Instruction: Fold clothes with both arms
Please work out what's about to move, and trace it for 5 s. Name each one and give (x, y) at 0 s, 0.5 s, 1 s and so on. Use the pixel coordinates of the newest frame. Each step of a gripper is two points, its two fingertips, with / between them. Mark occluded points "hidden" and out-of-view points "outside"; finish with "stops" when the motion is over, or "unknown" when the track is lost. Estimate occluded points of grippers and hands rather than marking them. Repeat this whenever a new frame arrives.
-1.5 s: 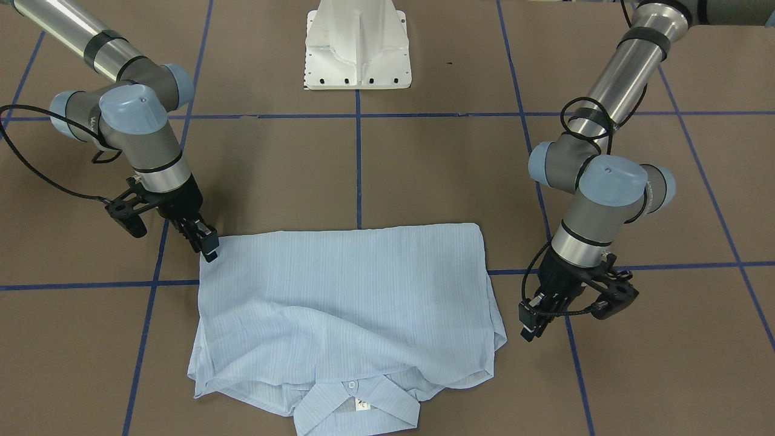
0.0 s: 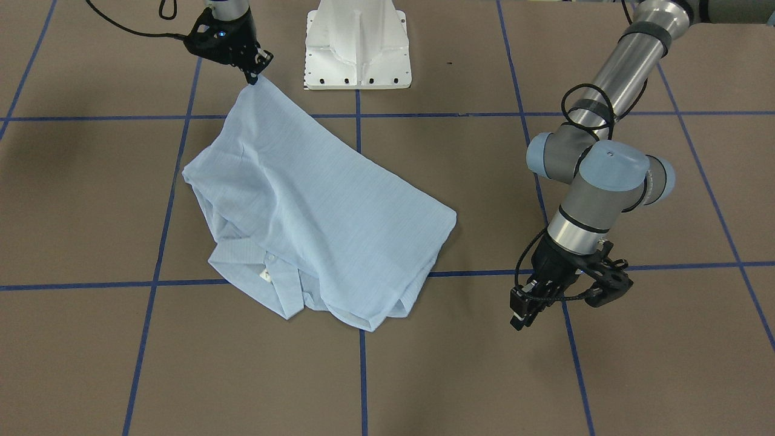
light blue collared shirt: (316, 217) (309, 198) (303, 179) (302, 176) (302, 176) (302, 176) (302, 177) (316, 189) (347, 220) (378, 250) (380, 254)
robot's left gripper: (524, 324)/(515, 328) (512, 279)/(503, 281) (494, 210)/(484, 212) (473, 182)/(458, 186) (432, 178)/(416, 185) (427, 181)/(412, 187) (423, 188)/(419, 189) (435, 201)/(434, 201) (470, 288)/(470, 288) (471, 353)/(470, 353) (497, 360)/(489, 363)
robot's right gripper: (254, 84)/(254, 84) (263, 34)/(250, 30) (280, 38)/(248, 27) (262, 74)/(231, 60) (254, 106)/(223, 89) (251, 116)/(220, 99) (250, 119)/(220, 101) (249, 123)/(219, 104) (248, 124)/(218, 105) (247, 125)/(217, 106) (264, 132)/(234, 113)

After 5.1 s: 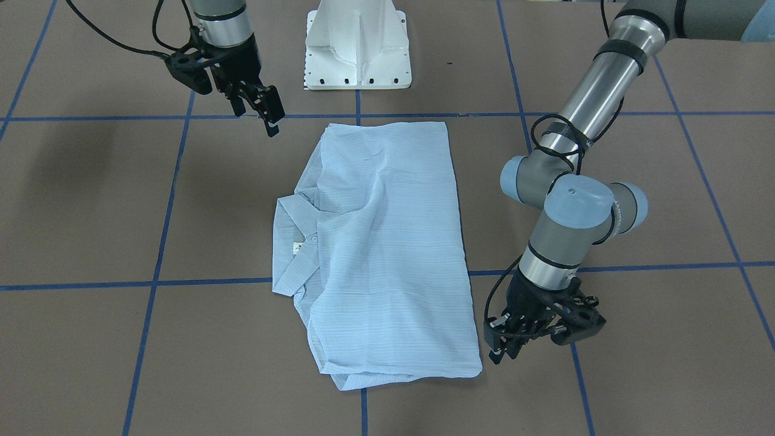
robot's left gripper: (505, 357)/(494, 361) (522, 320)/(507, 323) (522, 313)/(507, 316) (521, 312)/(506, 315) (522, 312)/(507, 314) (522, 311)/(508, 314) (522, 311)/(508, 313) (522, 310)/(508, 312) (517, 292)/(504, 295) (491, 221)/(481, 223) (464, 166)/(452, 169)
robot's right gripper: (271, 134)/(241, 116) (315, 143)/(290, 122) (333, 149)/(315, 126) (339, 145)/(323, 123) (338, 146)/(323, 126) (337, 146)/(324, 129) (335, 143)/(329, 135) (333, 135)/(332, 135) (331, 131)/(331, 131) (325, 126)/(324, 125) (324, 124)/(324, 123)

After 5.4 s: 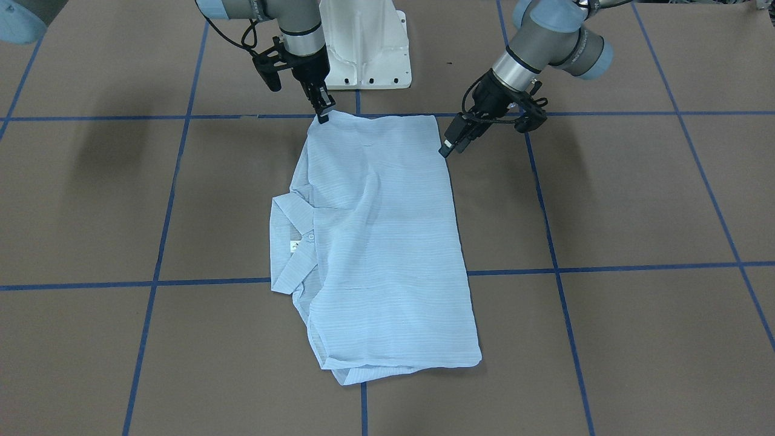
light blue collared shirt: (378, 249) (377, 248) (376, 247) (375, 246) (375, 246) (375, 246) (374, 240) (366, 214) (358, 197) (355, 197) (356, 214)
robot's left gripper: (455, 152)/(442, 156) (450, 143)/(435, 149) (446, 139)/(431, 146) (434, 126)/(422, 132) (430, 120)/(419, 126) (427, 120)/(419, 124) (419, 116)/(419, 116) (412, 91)/(412, 91) (404, 62)/(404, 62) (401, 107)/(401, 107) (419, 176)/(419, 176)
robot's right gripper: (324, 123)/(323, 123) (321, 124)/(321, 123) (320, 120)/(320, 120) (319, 120)/(319, 119) (319, 120)/(319, 119) (320, 119)/(319, 119) (319, 119)/(319, 119) (316, 92)/(316, 92) (305, 61)/(305, 61) (296, 105)/(296, 105) (292, 170)/(291, 170)

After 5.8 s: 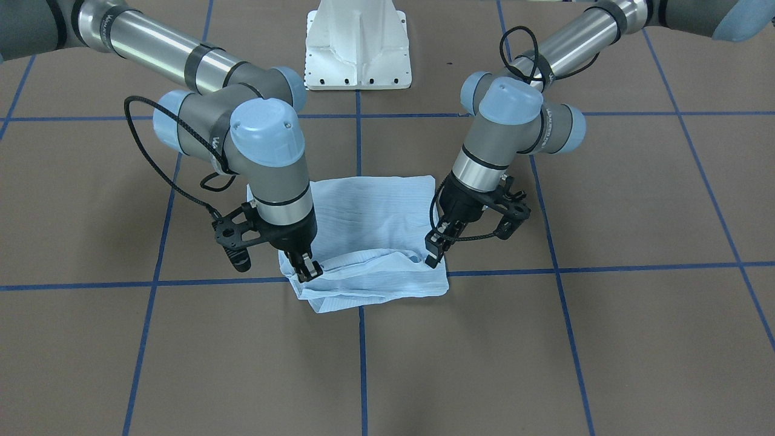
robot's left gripper: (431, 266)/(431, 266) (452, 292)/(451, 293) (483, 293)/(458, 307) (540, 279)/(504, 282) (673, 269)/(627, 256) (741, 240)/(693, 222) (746, 206)/(700, 189) (756, 208)/(709, 193) outside/(745, 197) outside outside
robot's right gripper: (304, 279)/(304, 278) (310, 317)/(306, 312) (294, 348)/(267, 322) (204, 345)/(166, 320) (54, 311)/(6, 299) outside outside outside outside outside outside

